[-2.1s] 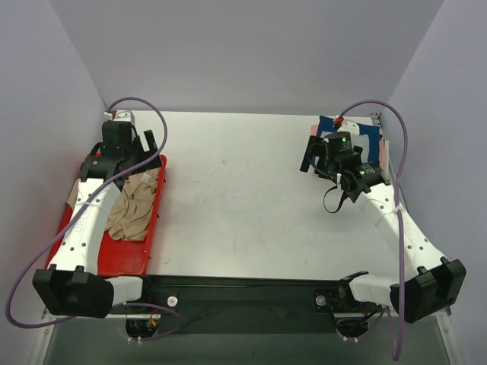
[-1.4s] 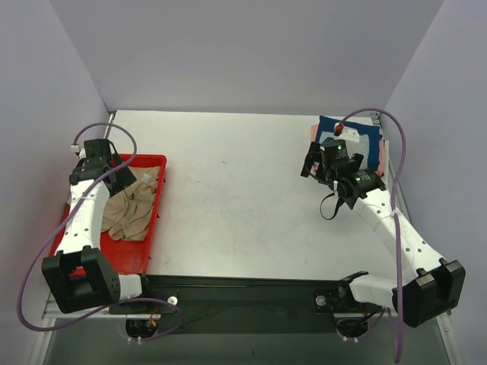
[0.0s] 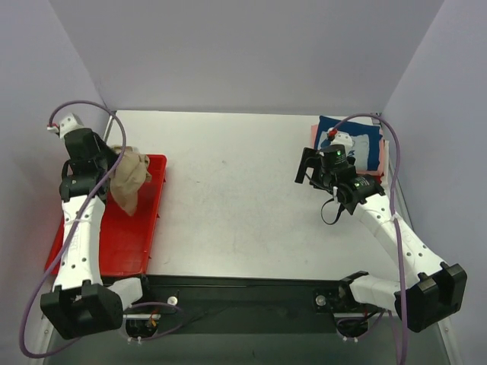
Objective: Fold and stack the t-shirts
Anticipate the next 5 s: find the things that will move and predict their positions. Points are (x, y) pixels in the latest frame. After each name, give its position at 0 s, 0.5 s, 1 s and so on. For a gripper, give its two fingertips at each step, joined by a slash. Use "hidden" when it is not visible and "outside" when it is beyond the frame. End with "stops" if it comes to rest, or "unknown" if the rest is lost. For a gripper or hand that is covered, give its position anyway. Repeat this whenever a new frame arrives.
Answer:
tan t-shirt: (127, 176) (198, 133) (240, 196) (240, 196) (239, 196) (234, 166) (229, 156) (228, 163) (235, 159) (213, 142) (221, 170)
robot's left gripper: (112, 151)/(112, 151) (177, 98)/(177, 98) (184, 194)/(202, 189) (197, 220)/(214, 216) (213, 222)/(216, 221) (200, 165)/(200, 165) (164, 107)/(164, 107) (158, 86)/(158, 86) (170, 86)/(170, 86) (113, 58)/(113, 58) (190, 27)/(197, 28)
robot's right gripper: (299, 173)/(329, 179) (299, 170)/(329, 176) (294, 179)/(324, 182) (269, 194)/(293, 194) (266, 200)/(281, 200) (275, 165)/(278, 165) (302, 113)/(306, 113) (306, 102)/(310, 102) (294, 125)/(297, 125) (296, 118)/(299, 116) (290, 100)/(293, 100)

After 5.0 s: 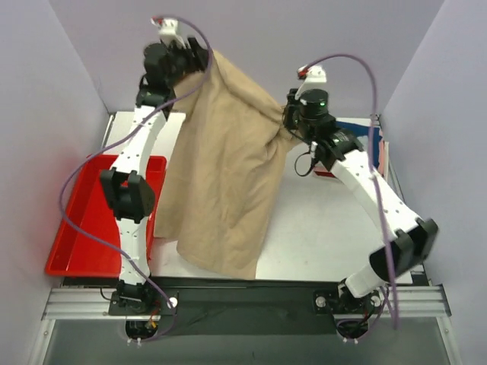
tan t-shirt: (222, 172) (221, 193) (222, 202) (223, 202) (227, 203) (235, 201) (240, 197) (241, 197) (249, 196) (261, 194) (261, 194)
robot's left gripper: (194, 48)/(209, 49) (209, 125)/(228, 122) (199, 197)/(217, 191) (197, 208)/(216, 203) (199, 203)/(218, 198) (205, 185)/(223, 181) (221, 168)/(240, 167) (193, 208)/(213, 206) (194, 191)/(213, 192) (208, 181)/(227, 183) (178, 201)/(192, 200)
robot's right gripper: (286, 108)/(291, 108) (270, 153)/(294, 153) (280, 171)/(300, 173) (272, 175)/(290, 177) (283, 201)/(302, 205) (287, 229)/(308, 233) (280, 200)/(302, 201) (273, 206)/(292, 206) (291, 211)/(311, 214) (304, 212)/(325, 216) (312, 205)/(333, 210)

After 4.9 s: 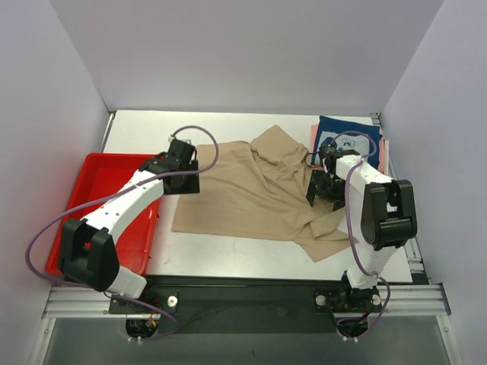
tan t-shirt: (261, 194) (261, 194) (261, 194) (261, 194) (260, 193) (259, 192) (258, 191) (258, 190) (257, 186) (255, 180) (255, 179)
robot's left gripper: (179, 192)/(195, 191) (172, 222)/(180, 221) (168, 228)/(176, 226) (172, 229)/(179, 227) (179, 226)/(179, 226) (174, 215)/(174, 215) (167, 188)/(167, 188) (169, 189)/(169, 189) (159, 177)/(159, 177) (162, 174)/(162, 174) (163, 174)/(163, 174)
robot's right gripper: (312, 205)/(333, 210) (315, 204)/(336, 210) (315, 207)/(336, 213) (315, 207)/(336, 213) (314, 207)/(335, 213) (312, 202)/(333, 209) (307, 183)/(328, 189) (313, 216)/(330, 221) (330, 186)/(334, 188) (317, 213)/(331, 218) (313, 248)/(323, 252)

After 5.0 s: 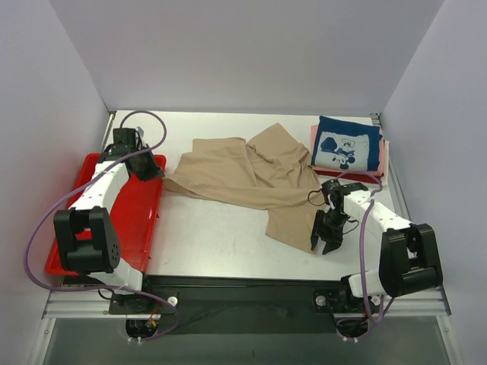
tan t-shirt: (255, 179) (255, 179) (256, 184) (255, 193) (250, 202) (248, 202) (250, 198) (249, 199) (246, 204) (246, 202) (250, 193)
robot's left gripper: (163, 174)/(163, 174) (163, 175)/(163, 175) (162, 176)/(162, 176) (154, 193)/(154, 193) (146, 223)/(146, 223) (151, 230)/(151, 230) (154, 225)/(154, 225) (156, 228)/(156, 228) (157, 253)/(157, 253) (160, 243)/(160, 243) (157, 215)/(157, 215)
robot's right gripper: (313, 249)/(323, 252) (310, 249)/(317, 252) (316, 250)/(318, 251) (326, 262)/(329, 264) (325, 266)/(328, 267) (322, 251)/(325, 252) (337, 233)/(340, 235) (341, 234)/(344, 236) (341, 239)/(344, 240) (334, 211)/(336, 212) (326, 179)/(328, 179)

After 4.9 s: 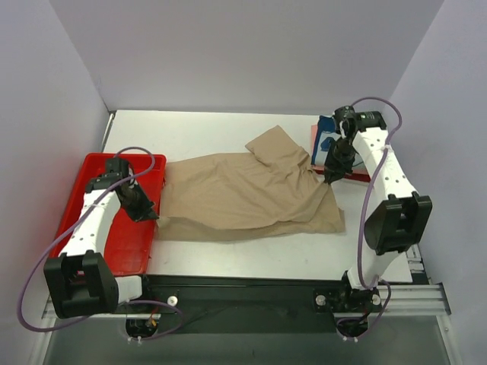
tan t-shirt: (250, 193) (250, 191) (250, 191) (250, 191) (250, 191) (250, 191) (250, 193) (250, 205) (257, 218) stops
robot's left gripper: (157, 217)/(157, 217) (156, 205)/(156, 205) (150, 194)/(162, 184) (194, 192)/(208, 187) (197, 209)/(211, 203) (197, 209)/(211, 203) (196, 210)/(211, 206) (192, 223)/(207, 220) (189, 234)/(207, 232) (188, 223)/(207, 220) (181, 232)/(199, 228)
robot's right gripper: (326, 182)/(329, 183) (321, 167)/(324, 167) (308, 162)/(327, 168) (330, 207)/(345, 214) (335, 217)/(346, 223) (340, 217)/(348, 220) (346, 226)/(349, 227) (352, 237)/(354, 238) (360, 243)/(366, 246) (327, 221)/(344, 228) (321, 226)/(334, 231)

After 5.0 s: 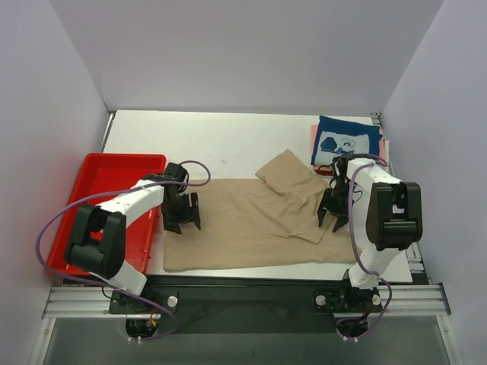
robot's left gripper: (181, 232)/(200, 228) (181, 232)/(200, 228) (180, 233)/(199, 229) (180, 235)/(198, 230) (180, 235)/(198, 230) (180, 235)/(199, 230) (180, 235)/(199, 230) (185, 226)/(204, 222) (186, 252)/(204, 247) (187, 252)/(205, 247) (188, 229)/(206, 225)
robot's right gripper: (320, 226)/(333, 231) (319, 230)/(323, 231) (314, 216)/(317, 217) (305, 212)/(310, 213) (306, 208)/(308, 209) (294, 202)/(298, 203) (284, 189)/(297, 194) (321, 216)/(335, 223) (338, 235)/(352, 243) (348, 238)/(365, 245) (348, 214)/(367, 221)

